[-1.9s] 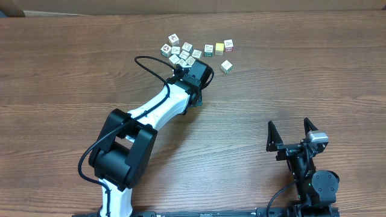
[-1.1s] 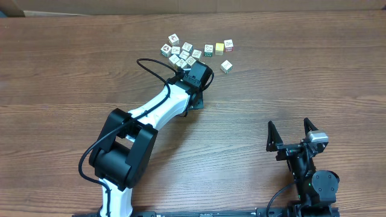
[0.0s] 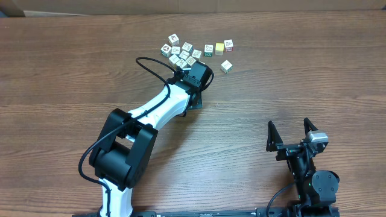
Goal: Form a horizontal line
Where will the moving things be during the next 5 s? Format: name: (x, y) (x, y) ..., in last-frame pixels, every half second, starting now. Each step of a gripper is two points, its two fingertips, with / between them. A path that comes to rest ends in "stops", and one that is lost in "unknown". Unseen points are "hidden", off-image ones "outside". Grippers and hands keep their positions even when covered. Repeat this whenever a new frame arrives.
robot's left gripper: (180, 100)/(188, 100) (180, 100)/(189, 100) (181, 100)/(188, 100) (181, 100)/(188, 99) (181, 100)/(188, 99) (182, 100)/(189, 99) (179, 101)/(191, 99) (178, 81)/(194, 79) (170, 61)/(187, 61) (172, 63)/(183, 63) (176, 61)/(190, 65)

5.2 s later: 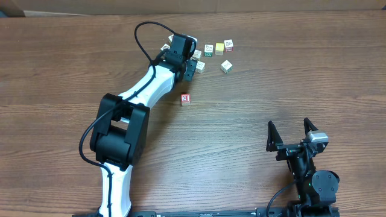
robot's left gripper: (177, 61)/(190, 65) (177, 59)/(190, 64) (179, 58)/(192, 63) (180, 60)/(190, 64) (179, 66)/(190, 71) (180, 66)/(189, 70) (182, 67)/(190, 70) (189, 72)/(196, 76) (196, 74)/(204, 76) (193, 73)/(207, 75) (191, 69)/(205, 71)

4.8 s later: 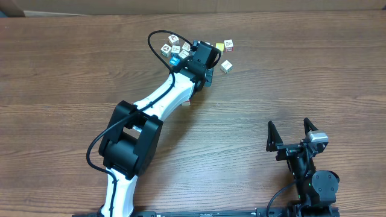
robot's left gripper: (191, 69)/(205, 71) (191, 70)/(205, 72) (192, 73)/(204, 75) (193, 74)/(204, 76) (195, 75)/(202, 76) (197, 77)/(202, 79) (199, 82)/(204, 83) (198, 91)/(203, 91) stops

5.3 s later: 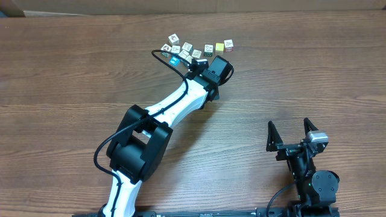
robot's left gripper: (197, 91)/(202, 90) (198, 91)/(203, 90) (196, 91)/(205, 90) (197, 85)/(209, 84) (203, 78)/(204, 78) (204, 77)/(204, 77) (203, 78)/(203, 78) (202, 82)/(202, 82) (201, 85)/(201, 85) (201, 86)/(202, 86) (200, 89)/(200, 89)

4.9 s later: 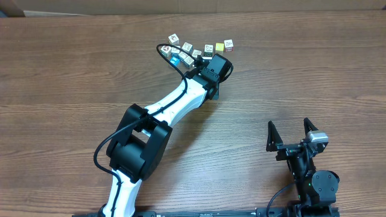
robot's left gripper: (201, 88)/(201, 88) (201, 87)/(201, 87) (208, 88)/(209, 88) (210, 93)/(210, 93) (211, 92)/(211, 92) (209, 95)/(209, 95) (206, 95)/(206, 95) stops

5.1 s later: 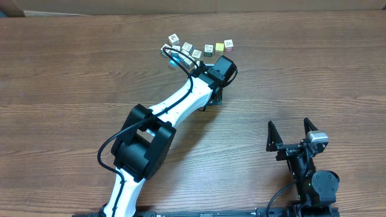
robot's left gripper: (204, 97)/(204, 97) (203, 97)/(203, 97) (203, 97)/(203, 97) (202, 96)/(202, 96) (201, 95)/(201, 95) (200, 96)/(200, 96) (202, 94)/(202, 94) (205, 107)/(205, 107) (202, 115)/(202, 115) (199, 116)/(199, 116) (198, 112)/(198, 112)

